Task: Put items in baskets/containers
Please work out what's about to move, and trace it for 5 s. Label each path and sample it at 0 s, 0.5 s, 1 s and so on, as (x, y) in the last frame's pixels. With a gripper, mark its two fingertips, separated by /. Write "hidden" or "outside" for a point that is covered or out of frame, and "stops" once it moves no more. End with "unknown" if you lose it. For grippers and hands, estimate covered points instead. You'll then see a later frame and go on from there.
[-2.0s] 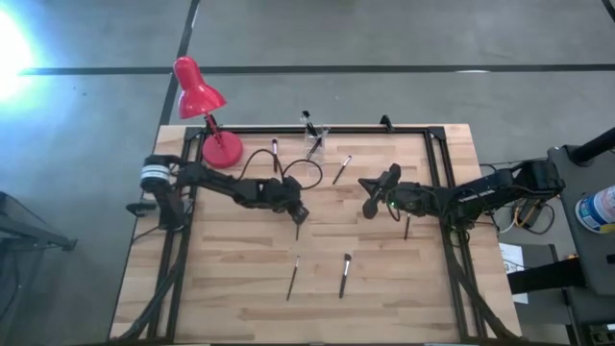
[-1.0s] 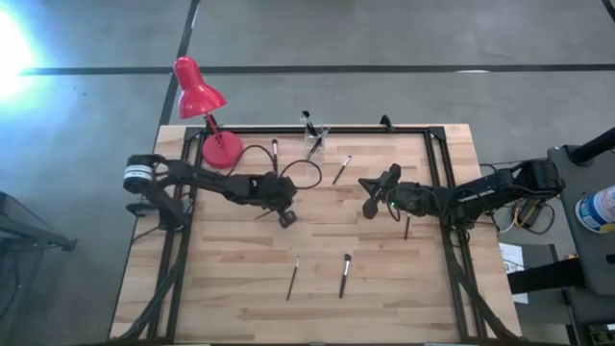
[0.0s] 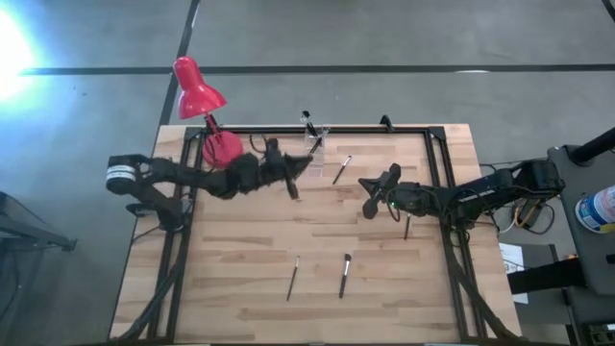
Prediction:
black makeup brush: (296, 165) (311, 139) (314, 136) (315, 138) (316, 141) (315, 146) stops
robot's left gripper: (310, 156)/(310, 156) (324, 131)/(324, 131) (325, 123)/(325, 123) (324, 126)/(324, 126) (322, 128)/(323, 130) (316, 130)/(317, 131) (303, 158)/(303, 158) (293, 184)/(293, 184) (287, 203)/(287, 203) (283, 228)/(283, 228) (290, 248)/(291, 253)

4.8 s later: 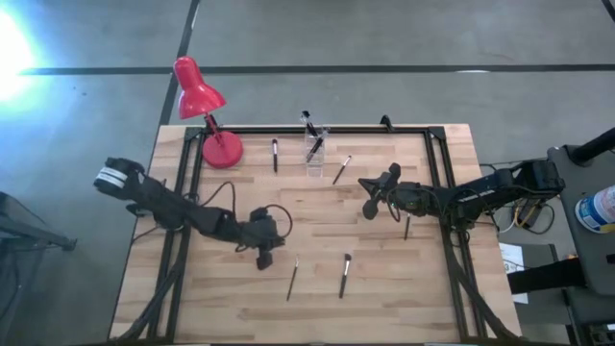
thin makeup brush: (293, 278) (293, 278) (292, 277) (289, 275) (289, 273) hidden hidden hidden hidden (327, 205) (335, 221)
robot's left gripper: (285, 241)/(285, 244) (297, 254)/(299, 260) (296, 256)/(298, 261) (299, 259)/(301, 265) (302, 265)/(304, 271) (303, 259)/(305, 265) (306, 258)/(306, 260) (301, 249)/(301, 249) (301, 216)/(301, 216) (304, 179)/(304, 179) (293, 204)/(293, 204)
robot's right gripper: (358, 181)/(358, 181) (358, 181)/(358, 181) (358, 182)/(358, 182) (358, 182)/(358, 182) (358, 182)/(358, 182) (358, 182)/(358, 182) (358, 182)/(358, 182) (358, 182)/(358, 182) (358, 182)/(358, 182) (358, 182)/(358, 182) (347, 203)/(347, 202)

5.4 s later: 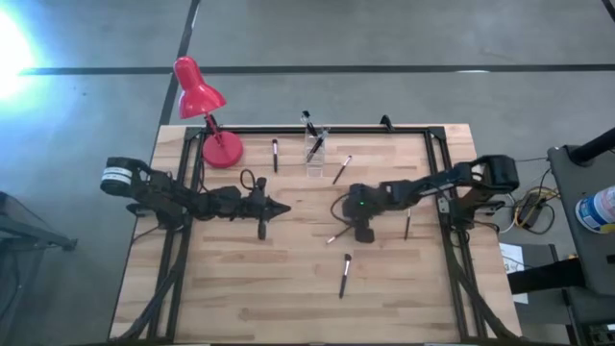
thin makeup brush: (343, 232) (350, 241) (352, 243) (350, 240) (339, 234) (323, 223) (307, 210) (305, 212) (304, 212) (310, 205) (313, 182)
robot's left gripper: (291, 208)/(291, 208) (290, 209)/(290, 209) (290, 209)/(290, 209) (290, 209)/(290, 209) (291, 205)/(291, 205) (291, 202)/(291, 207) (289, 204)/(288, 210) (297, 202)/(296, 209) (298, 204)/(298, 205) (310, 196)/(310, 197) (315, 174)/(315, 175)
robot's right gripper: (345, 224)/(345, 218) (351, 230)/(350, 224) (362, 242)/(361, 234) (359, 238)/(359, 234) (351, 235)/(351, 234) (327, 223)/(327, 223) (313, 214)/(313, 214) (308, 214)/(308, 213) (306, 214)/(306, 214) (309, 218)/(309, 209) (335, 201)/(335, 200)

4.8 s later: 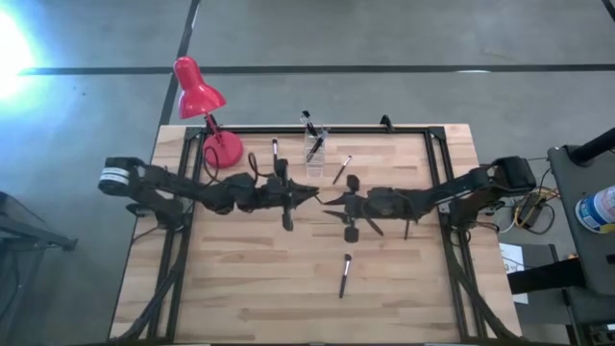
thin makeup brush: (316, 197) (309, 159) (312, 148) (314, 140) stops
robot's left gripper: (317, 187)/(317, 188) (309, 151)/(309, 152) (316, 132)/(316, 133) (324, 122)/(324, 123) (318, 124)/(320, 126) (315, 133)/(315, 133) (296, 188)/(296, 188) (283, 195)/(283, 195) stops
robot's right gripper: (323, 211)/(323, 205) (345, 190)/(345, 190) (346, 189)/(346, 189) (346, 189)/(346, 189) (346, 189)/(346, 189) (346, 190)/(346, 190) (355, 190)/(355, 190) (386, 192)/(386, 192) (405, 203)/(405, 202) (406, 205)/(412, 203) (406, 210)/(411, 209)

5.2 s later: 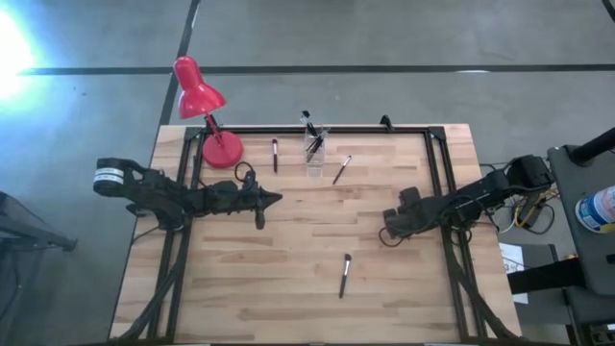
slim makeup brush: (408, 222) (395, 220) (372, 204) (342, 179) (311, 154) (312, 158) stops
robot's left gripper: (283, 197)/(283, 197) (283, 196)/(283, 196) (279, 195)/(279, 195) (278, 196)/(278, 196) (278, 197)/(278, 197) (278, 197)/(278, 197) (278, 197)/(278, 197) (278, 197)/(278, 197) (285, 187)/(285, 187) (282, 170)/(283, 170) (273, 160)/(277, 162)
robot's right gripper: (404, 210)/(407, 209) (389, 210)/(390, 209) (348, 191)/(348, 190) (320, 145)/(321, 145) (302, 141)/(303, 140) (304, 145)/(304, 144) (305, 148)/(306, 147) (305, 149)/(308, 146) (327, 154)/(327, 154) (342, 159)/(342, 159) (342, 159)/(342, 159)

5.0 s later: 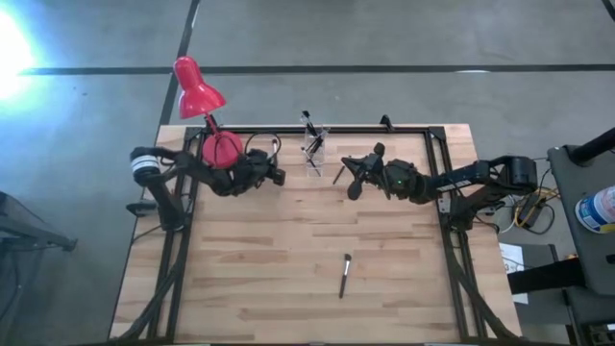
black and silver makeup brush: (275, 156) (282, 156) (276, 159) (271, 178) (286, 183) (297, 188) (301, 190) (309, 176) hidden hidden hidden
robot's left gripper: (273, 160)/(277, 162) (275, 161)/(279, 163) (267, 173)/(268, 174) (265, 185)/(266, 186) (280, 190)/(281, 191) (291, 195)/(292, 197) (293, 195)/(293, 197) (286, 191)/(288, 198) (280, 192)/(280, 194) stops
robot's right gripper: (342, 159)/(342, 159) (342, 159)/(342, 159) (342, 159)/(342, 159) (341, 162)/(341, 162) (321, 179)/(322, 178) (306, 188)/(308, 178) (299, 184)/(300, 179) (305, 174)/(306, 173) (311, 143)/(312, 142) (305, 154)/(306, 152) (306, 158)/(307, 156)

